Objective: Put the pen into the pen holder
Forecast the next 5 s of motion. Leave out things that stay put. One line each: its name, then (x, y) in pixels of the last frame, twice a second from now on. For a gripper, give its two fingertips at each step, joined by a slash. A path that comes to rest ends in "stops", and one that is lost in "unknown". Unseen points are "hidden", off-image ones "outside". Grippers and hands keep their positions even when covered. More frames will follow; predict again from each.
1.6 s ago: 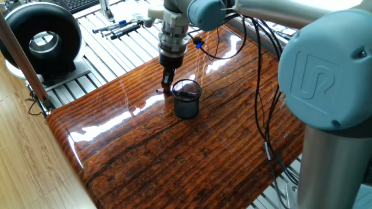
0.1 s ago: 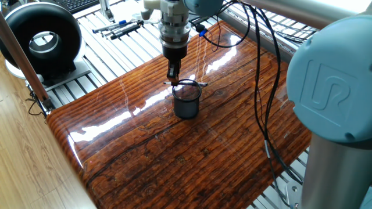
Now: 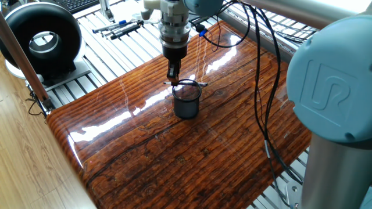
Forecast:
black pen: (185, 84) (188, 84) (190, 84) (194, 82) (202, 77) (210, 72) (217, 72) (224, 78) (228, 83) (226, 85) (219, 85)
gripper: (174, 84)/(174, 84) (176, 87)/(176, 87) (178, 88)/(178, 88) (181, 83)/(181, 83) (185, 80)/(185, 79) (196, 73)/(196, 73) (203, 74)/(203, 73) (209, 81)/(209, 81) (216, 90)/(216, 90) (214, 91)/(214, 91) (206, 90)/(206, 89)

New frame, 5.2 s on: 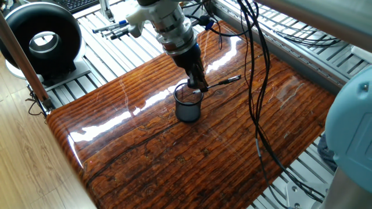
black pen: (217, 84) (211, 77) (212, 76) (216, 74) (213, 76) (206, 79) (203, 81) (200, 83) (197, 85) (195, 86) (194, 87)
gripper: (205, 90)/(205, 89) (200, 84)/(200, 84) (201, 83)/(201, 83) (208, 80)/(208, 79) (203, 83)/(203, 82) (196, 86)/(196, 85) (192, 88)/(192, 88) (189, 90)/(189, 90) (186, 92)/(186, 91) (184, 95)/(184, 91) (183, 98)/(182, 89)

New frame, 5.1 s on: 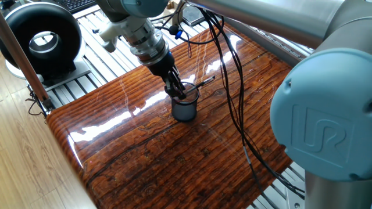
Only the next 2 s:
black pen: (194, 88) (185, 98) stops
gripper: (183, 99)/(182, 89) (183, 99)/(182, 89) (182, 99)/(182, 90) (182, 93)/(182, 92) (182, 84)/(182, 84)

